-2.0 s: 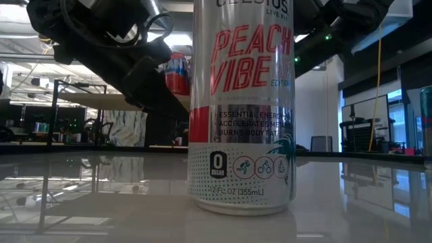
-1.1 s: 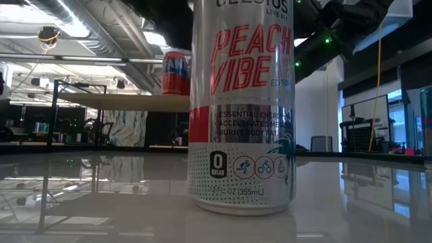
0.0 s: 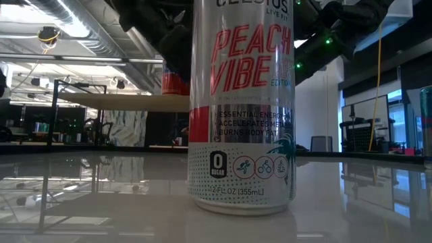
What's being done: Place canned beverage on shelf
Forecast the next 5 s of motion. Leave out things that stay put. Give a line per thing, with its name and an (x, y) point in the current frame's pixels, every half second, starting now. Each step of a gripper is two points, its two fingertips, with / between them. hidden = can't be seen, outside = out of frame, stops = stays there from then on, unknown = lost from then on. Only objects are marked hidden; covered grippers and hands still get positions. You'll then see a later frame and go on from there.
silver slim can with red lettering: hidden hidden hidden (144, 36) (142, 42) (148, 62) (151, 71) (153, 73) stops
robot's left gripper: (213, 92)/(212, 86) (213, 99)/(212, 96) (187, 49)/(183, 39) (149, 8)/outside (150, 25)/(149, 22) (153, 49)/(153, 47) (158, 62)/(157, 58) (160, 67)/(159, 63) (161, 69)/(162, 63) (162, 49)/(165, 45) (168, 26)/(164, 10)
robot's right gripper: (237, 106)/(246, 103) (237, 107)/(246, 103) (235, 105)/(243, 103) (235, 105)/(243, 102) (237, 105)/(241, 108) (240, 107)/(243, 112) stops

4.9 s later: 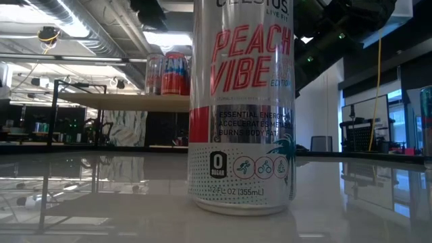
Celsius Peach Vibe can: (242, 93) (242, 93) (242, 93) (242, 93) (242, 93) (242, 93) (242, 93) (219, 88) (126, 7) (118, 6) (127, 13)
robot's left gripper: (168, 31)/(166, 19) outside outside outside outside outside (251, 13)/outside outside outside outside outside
robot's right gripper: (240, 107)/(244, 113) (257, 99)/(256, 99) (288, 92)/(273, 94) (323, 79)/(301, 91) (326, 76)/(307, 96) (324, 87)/(307, 102) (324, 86)/(307, 102) (324, 87)/(307, 102) (314, 89)/(300, 96) (281, 95)/(284, 94) (263, 108)/(273, 105)

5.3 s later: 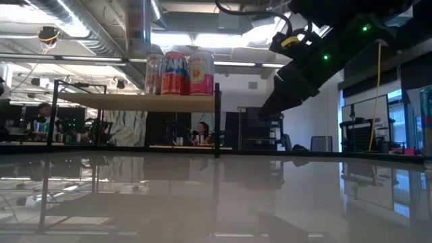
Celsius Peach Vibe can: (139, 20) (146, 44) (144, 64) (145, 67) stops
robot's left gripper: (146, 2)/outside (153, 31)/(151, 25) (151, 53)/(149, 46) (153, 57)/(151, 51) (153, 59)/(150, 53) (154, 37)/(153, 32) outside (154, 34)/(131, 5) (155, 84)/(145, 68) stops
robot's right gripper: (259, 111)/(270, 106) (259, 112)/(269, 105) (259, 113)/(267, 108) (259, 113)/(267, 108) (259, 113)/(267, 108) (259, 113)/(267, 108) (255, 109)/(263, 106) (299, 65)/(302, 68) (350, 57)/(357, 62) (378, 72)/(386, 71) (399, 68)/(410, 72)

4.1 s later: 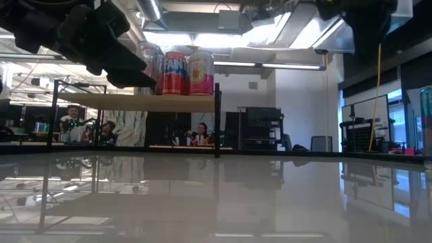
blue Red Bull can: (431, 128) (431, 128) (431, 128) (431, 128) (431, 128) (424, 126) (350, 110) (257, 94) (217, 101) (222, 107) (239, 106)
robot's left gripper: (156, 83)/(146, 67) (156, 83)/(147, 67) (156, 84)/(147, 68) (156, 83)/(147, 68) (156, 83)/(147, 67) (156, 83)/(147, 67) (158, 80)/(148, 63) (154, 97)/(144, 83) (156, 122)/(149, 114) (161, 115)/(153, 106) (161, 115)/(153, 106)
robot's right gripper: (361, 59)/(368, 61) (381, 72)/(389, 72) (409, 72)/(421, 75) outside outside outside (354, 83)/(358, 92) (258, 66)/(259, 74) (223, 81)/(222, 86) (242, 77)/(242, 84) (248, 75)/(249, 84)

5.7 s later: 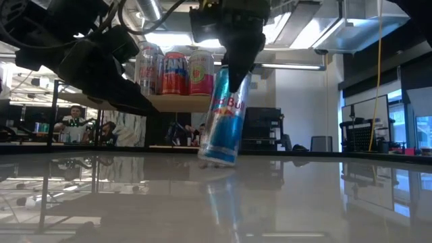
blue Red Bull can: (225, 116) (227, 118) (227, 118) (227, 118) (227, 118) (225, 116) (222, 114) (173, 62) (121, 28) (114, 46) (122, 68)
robot's left gripper: (160, 116)/(150, 107) (160, 115)/(150, 107) (164, 108)/(154, 94) (182, 80)/(173, 60) (216, 72)/(213, 52) (234, 92)/(234, 79) (236, 94)/(235, 86) (200, 27)/(195, 16) (118, 10)/(116, 2) (119, 36)/(120, 35) (129, 58)/(131, 56)
robot's right gripper: (232, 84)/(233, 95) (229, 68)/(230, 84) (269, 44)/(261, 55) (310, 97)/(308, 97) (298, 120)/(298, 123) (298, 119)/(297, 122) (297, 118)/(296, 121) (298, 119)/(297, 123) (294, 114)/(294, 119) (293, 112)/(293, 116) (295, 126)/(295, 129)

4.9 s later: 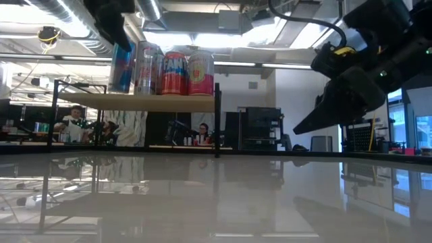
blue Red Bull can: (121, 67) (126, 72) (125, 74) (126, 75) stops
robot's left gripper: (129, 54)/(131, 51) (132, 62)/(134, 59) (130, 67)/(133, 64) (133, 68)/(136, 66) (132, 69)/(136, 66) (131, 65)/(137, 63) (135, 14)/(138, 3) (134, 15)/outside (142, 14)/outside (153, 9)/outside outside
robot's right gripper: (295, 126)/(295, 128) (294, 124)/(294, 128) (294, 124)/(294, 127) (294, 124)/(294, 128) (294, 124)/(294, 128) (294, 124)/(294, 128) (292, 121)/(292, 126) (276, 90)/(276, 96) (320, 61)/(313, 72) (413, 43)/(403, 76) outside

